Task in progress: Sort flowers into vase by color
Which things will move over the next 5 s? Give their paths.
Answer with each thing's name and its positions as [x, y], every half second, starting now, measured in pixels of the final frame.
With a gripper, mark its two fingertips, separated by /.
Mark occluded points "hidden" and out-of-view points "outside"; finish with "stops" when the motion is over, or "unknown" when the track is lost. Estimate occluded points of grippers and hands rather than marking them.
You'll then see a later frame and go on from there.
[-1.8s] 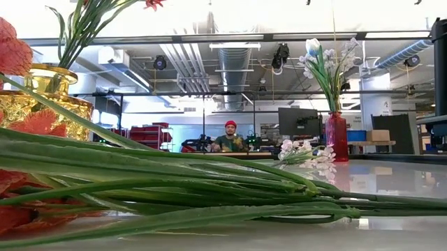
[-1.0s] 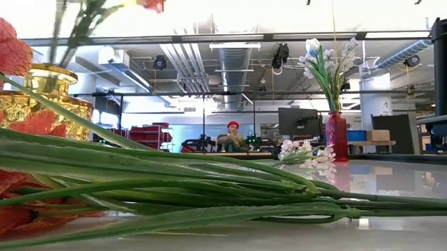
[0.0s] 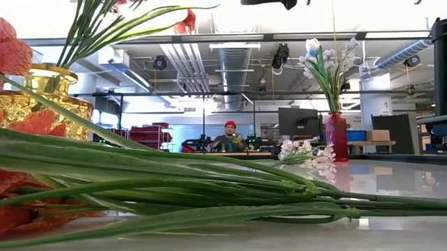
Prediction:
red flower bunch with long green leaves: [154, 183] [154, 183] [154, 183] [154, 183] [154, 183] [154, 183] [154, 183] [154, 183] [155, 164] [158, 132] [161, 101]
single flower with thick green stem: hidden [50, 14] [54, 30] [53, 39] [53, 42] [48, 43] stops
robot's right gripper: outside/[242, 11] [236, 1]/[243, 16] [235, 2]/[242, 17] [235, 2]/[242, 17] [236, 0]/[244, 17] outside/[259, 17] [252, 22]/[258, 45] [249, 134]/[249, 149] outside/[240, 231] outside [282, 161]/[280, 160]

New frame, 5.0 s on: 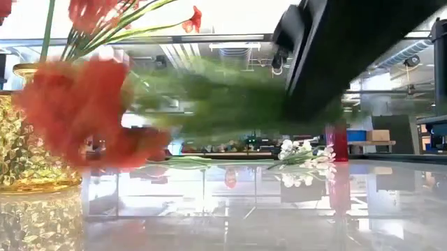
red flower bunch with long green leaves: [161, 101] hidden hidden [318, 21] [317, 24] [316, 24] [305, 23] [291, 22] [277, 21] [270, 21] [271, 21]
robot's left gripper: outside outside outside outside outside outside [124, 2]/outside [127, 16]/[120, 7] outside outside outside
robot's right gripper: [282, 161]/[280, 160] outside outside outside outside outside outside outside outside outside outside

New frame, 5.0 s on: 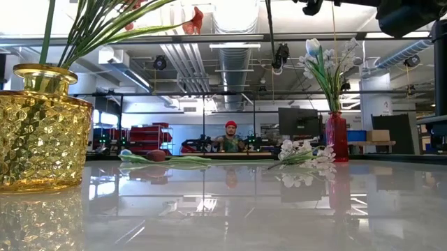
red flower bunch with long green leaves: [270, 21] [275, 21] [296, 24] hidden hidden hidden hidden [200, 4] hidden hidden hidden
single flower with thick green stem: [46, 43] [46, 43] [46, 43] [46, 43] [47, 43] [47, 43] [50, 43] [59, 43] stops
robot's right gripper: outside outside [303, 41]/[304, 41] outside outside outside outside outside outside outside outside

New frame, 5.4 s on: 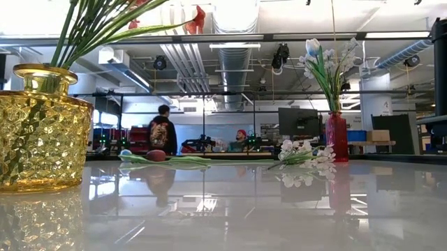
red flower bunch with long green leaves: hidden hidden hidden [46, 21] [53, 33] [50, 42] [46, 50] [40, 52] [41, 52] [44, 52] [48, 52]
robot's right gripper: outside outside outside outside outside outside outside outside outside outside/[265, 11] [284, 87]/[298, 95]

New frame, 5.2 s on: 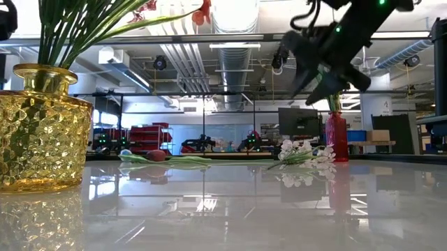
white blossom sprig: [302, 155] [299, 155] [296, 156] [293, 156] [291, 156] [283, 152] [270, 116] [249, 20] hidden hidden hidden
robot's right gripper: [290, 106]/[305, 112] [287, 140]/[303, 142] [277, 166]/[297, 168] [268, 161]/[293, 164] [282, 176]/[299, 175] [301, 183]/[304, 183] [285, 147]/[286, 147] [249, 18]/[249, 18] outside outside outside

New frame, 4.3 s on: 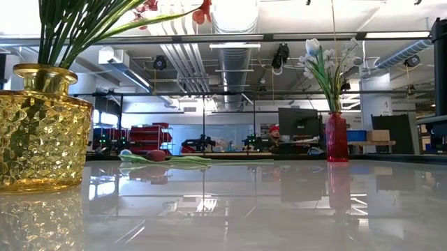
white blossom sprig: hidden hidden hidden hidden hidden hidden [297, 15] [314, 26] [332, 37] [337, 44] [334, 48]
robot's right gripper: outside outside outside outside outside outside [293, 15]/[293, 15] [344, 42]/[344, 42] [336, 52]/[337, 52] [342, 64]/[343, 64] [340, 60]/[341, 60]

